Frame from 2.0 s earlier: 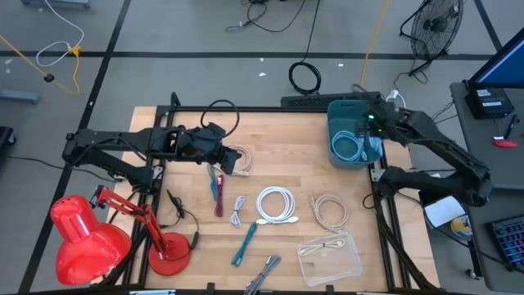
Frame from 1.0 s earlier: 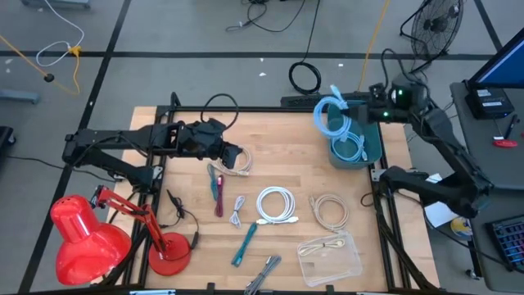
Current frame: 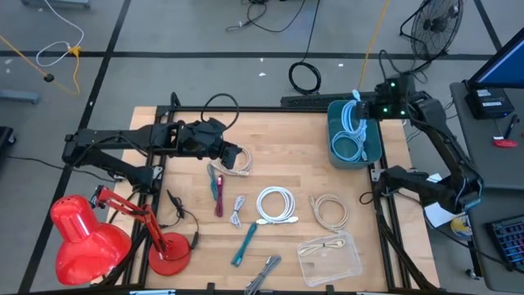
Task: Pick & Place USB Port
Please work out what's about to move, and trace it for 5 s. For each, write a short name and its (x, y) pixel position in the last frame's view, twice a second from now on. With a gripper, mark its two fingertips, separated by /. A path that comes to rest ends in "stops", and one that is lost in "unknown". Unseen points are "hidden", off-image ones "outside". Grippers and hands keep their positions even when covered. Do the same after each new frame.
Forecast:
light blue coiled cable: (354, 119) (350, 131) (346, 134) (345, 136) (346, 134) (344, 128) (343, 126) (344, 131) stops
robot's right gripper: (358, 110)/(359, 110) (351, 123)/(353, 124) (346, 125)/(348, 126) (348, 128)/(350, 128) (350, 125)/(351, 125) (350, 113)/(352, 113) (343, 118)/(344, 118) (346, 123)/(351, 124) (345, 127)/(352, 127) (343, 127)/(355, 128) (344, 134)/(358, 134)

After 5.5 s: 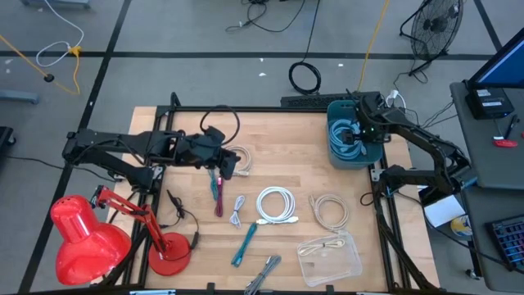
robot's left gripper: (237, 154)/(241, 158) (237, 154)/(241, 157) (238, 154)/(243, 158) (243, 153)/(247, 156) (252, 142)/(255, 144) (252, 135)/(255, 137) (252, 138)/(255, 140) (250, 145)/(254, 147) (228, 157)/(234, 159) (211, 164)/(218, 165) (215, 181)/(221, 184)
robot's right gripper: (350, 141)/(367, 141) (337, 146)/(351, 146) (309, 139)/(314, 140) (309, 109)/(302, 106) (325, 125)/(312, 121) (332, 181)/(316, 174) (310, 207)/(302, 196) (301, 198)/(299, 185) (298, 193)/(298, 181) (297, 189)/(297, 177) (296, 188)/(297, 176)

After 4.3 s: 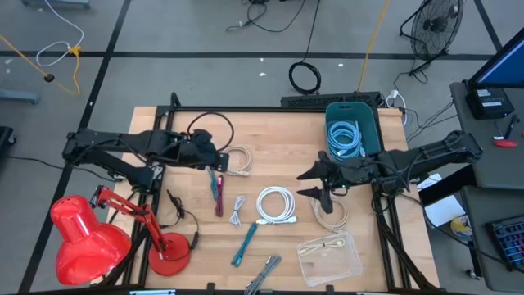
teal bundled USB cable: (214, 181) (214, 181) (214, 181) (214, 181) (214, 181) (213, 181) (212, 182) (210, 182) (213, 178) (227, 170) (251, 172)
robot's left gripper: (218, 158)/(224, 159) (213, 175)/(219, 177) (211, 181)/(218, 182) (209, 182)/(215, 182) (208, 177)/(214, 177) (207, 182)/(213, 181) (206, 182)/(213, 181) (210, 181)/(211, 181) (211, 178)/(212, 178) (229, 163)/(229, 163) (251, 170)/(251, 170)
robot's right gripper: (297, 191)/(297, 179) (296, 188)/(297, 176) (297, 189)/(298, 177) (298, 189)/(299, 177) (297, 187)/(299, 176) (297, 187)/(299, 176) (297, 187)/(298, 175) (295, 186)/(297, 175) (295, 187)/(297, 178) (287, 182)/(285, 180) (288, 175)/(284, 174)

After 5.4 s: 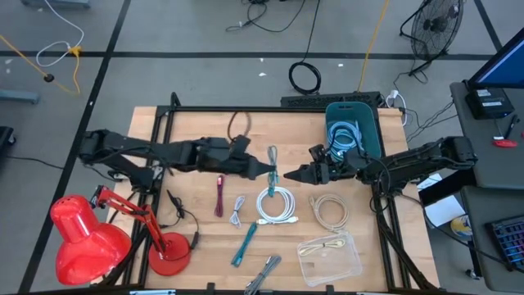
teal bundled USB cable: (272, 171) (285, 168) (286, 167) (289, 171) (293, 173) (294, 169) (294, 168) (296, 166) (299, 175) (309, 206) (319, 237)
robot's left gripper: (275, 169)/(275, 169) (287, 164)/(288, 164) (288, 164)/(289, 164) (289, 164)/(290, 164) (297, 170)/(297, 170) (297, 164)/(297, 164) (297, 164)/(297, 164) (297, 158)/(298, 159) (290, 140)/(292, 141) (285, 173)/(287, 176) (274, 210)/(276, 216)
robot's right gripper: (289, 175)/(284, 176) (290, 176)/(284, 176) (290, 174)/(284, 173) (289, 172)/(285, 172) (289, 171)/(285, 170) (290, 173)/(286, 172) (289, 174)/(287, 174) (289, 174)/(288, 174) (295, 186)/(293, 186) (317, 230)/(315, 230) (323, 263)/(321, 261)

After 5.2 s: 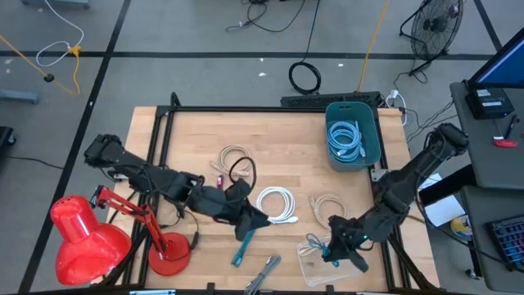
teal bundled USB cable: (323, 249) (325, 257) (326, 261) stops
robot's left gripper: (269, 219)/(271, 224) (261, 232)/(263, 239) (257, 236)/(259, 243) (257, 236)/(259, 243) (257, 235)/(259, 242) (256, 234)/(258, 241) (258, 224)/(262, 229) (249, 194)/(255, 196) (232, 172)/(240, 173) (216, 189)/(224, 190) (217, 204)/(225, 205)
robot's right gripper: (324, 261)/(324, 259) (332, 280)/(331, 277) (333, 270)/(333, 267) (334, 262)/(333, 260) (336, 264)/(335, 260) (328, 269)/(325, 257) (302, 249)/(296, 238) (304, 210)/(298, 200) (298, 185)/(293, 177) (298, 167)/(297, 160) (298, 169)/(297, 162)

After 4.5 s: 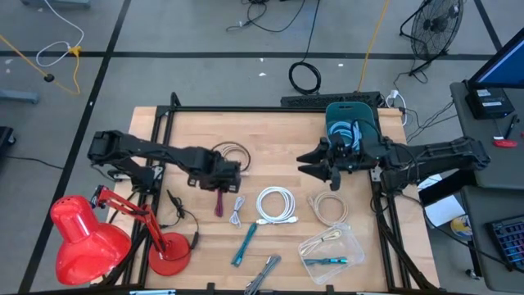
maroon bundled USB cable: (219, 196) (219, 196) (219, 197) (219, 197) (220, 195) (224, 190) (250, 170) (270, 164) (279, 167) (283, 169) (285, 170)
robot's left gripper: (216, 189)/(224, 190) (217, 204)/(225, 205) (216, 207)/(223, 208) (215, 206)/(223, 207) (217, 204)/(220, 204) (224, 199)/(225, 199) (252, 179)/(252, 179) (273, 177)/(273, 177) (283, 180)/(283, 180) (286, 184)/(287, 184) (289, 182)/(289, 183)
robot's right gripper: (298, 167)/(297, 160) (298, 169)/(297, 162) (299, 171)/(297, 163) (299, 172)/(297, 164) (300, 174)/(297, 166) (300, 174)/(297, 167) (298, 174)/(296, 168) (292, 172)/(288, 165) (288, 173)/(285, 166) stops

